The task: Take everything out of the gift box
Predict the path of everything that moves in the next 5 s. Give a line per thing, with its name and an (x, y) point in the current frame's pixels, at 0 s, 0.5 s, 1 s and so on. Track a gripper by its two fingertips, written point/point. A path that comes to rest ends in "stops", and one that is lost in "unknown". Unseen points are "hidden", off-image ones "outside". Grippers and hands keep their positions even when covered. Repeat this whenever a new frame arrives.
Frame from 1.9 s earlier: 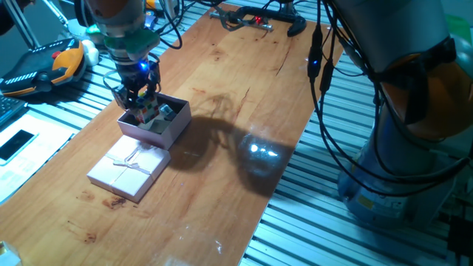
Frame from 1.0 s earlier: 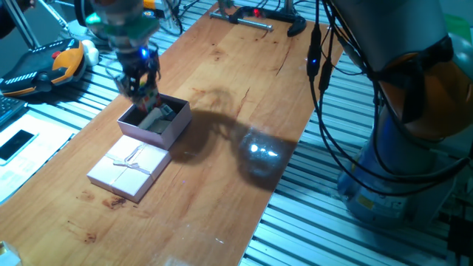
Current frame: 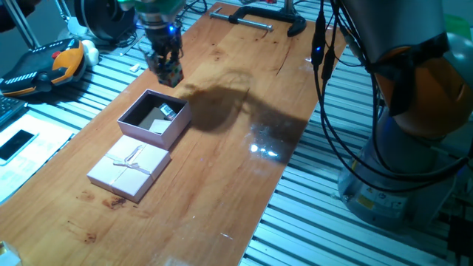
Rubik's cube: (170, 75) (173, 77) (174, 80) (174, 85) (174, 88) stops
robot gripper: (163, 78)/(177, 67) (166, 80)/(180, 70) (166, 83)/(181, 73) (166, 88)/(181, 78) (167, 91)/(181, 82) (167, 92)/(181, 82) (166, 92)/(183, 81) (162, 87)/(179, 75) (156, 81)/(174, 67) (151, 81)/(169, 65) (150, 91)/(168, 75)

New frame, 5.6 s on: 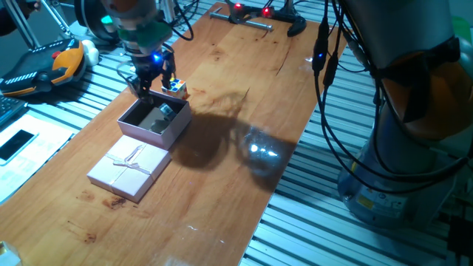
robot gripper: (149, 103)/(168, 87) (154, 109)/(173, 94) (157, 114)/(176, 99) (158, 116)/(177, 102) (158, 116)/(177, 102) (158, 117)/(177, 103) (158, 119)/(177, 105) (159, 119)/(177, 105) (159, 120)/(177, 106) (161, 119)/(175, 108) (163, 118)/(172, 110)

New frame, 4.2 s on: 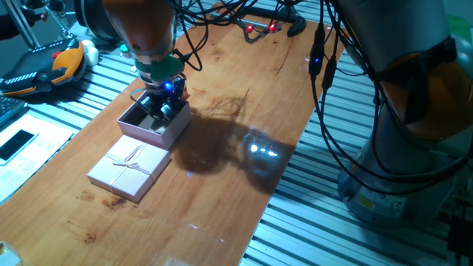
small packet with barcode label: (168, 113) (168, 113) (167, 112) (167, 104) (169, 91) (171, 78) (178, 76) (183, 81) (189, 86) (193, 90) (195, 93)
robot gripper: (160, 120)/(177, 106) (162, 119)/(174, 109) (162, 117)/(172, 109) (162, 110)/(171, 101) (163, 96)/(173, 87) (165, 82)/(174, 73) (173, 79)/(182, 71) (178, 83)/(187, 75) (184, 88)/(193, 80) (188, 92)/(197, 84) (190, 95)/(199, 87)

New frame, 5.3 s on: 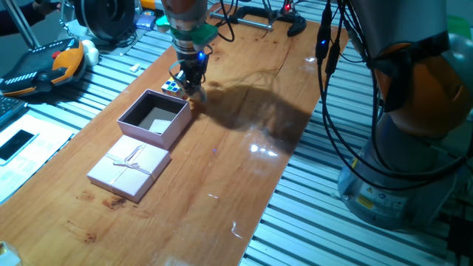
robot gripper: (191, 95)/(200, 87) (188, 97)/(200, 86) (179, 92)/(191, 81) (170, 87)/(183, 77) (164, 87)/(176, 77) (158, 100)/(169, 89) (152, 113)/(161, 100) (153, 122)/(163, 109) (154, 128)/(164, 115) (156, 130)/(166, 117) (157, 132)/(167, 119)

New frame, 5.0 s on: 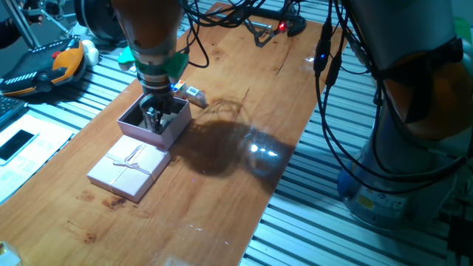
pale wooden cube: (160, 130) (160, 130) (160, 130) (161, 129) (162, 129) (162, 123) (163, 106) (168, 88) (176, 75) (179, 71) (181, 70)
robot gripper: (157, 132)/(167, 119) (158, 134)/(167, 120) (159, 136)/(168, 122) (159, 136)/(168, 123) (159, 135)/(168, 122) (158, 129)/(167, 116) (158, 110)/(168, 98) (163, 92)/(173, 81) (171, 78)/(181, 67) (174, 74)/(184, 64) (175, 73)/(186, 62)

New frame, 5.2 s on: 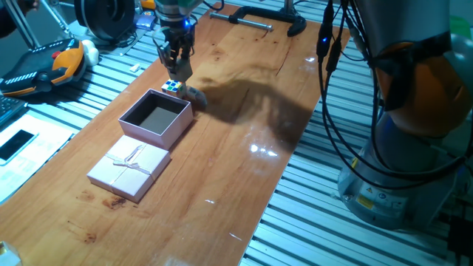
pale wooden cube: (181, 69) (186, 65) (191, 61) (197, 68) (197, 72) (197, 76) stops
robot gripper: (175, 72)/(186, 62) (180, 67)/(191, 57) (186, 64)/(197, 54) (191, 70)/(202, 61) (192, 75)/(202, 65) (192, 78)/(203, 68) (192, 79)/(203, 68) (191, 77)/(203, 65) (191, 74)/(203, 63) (189, 69)/(199, 61) (188, 61)/(192, 55)

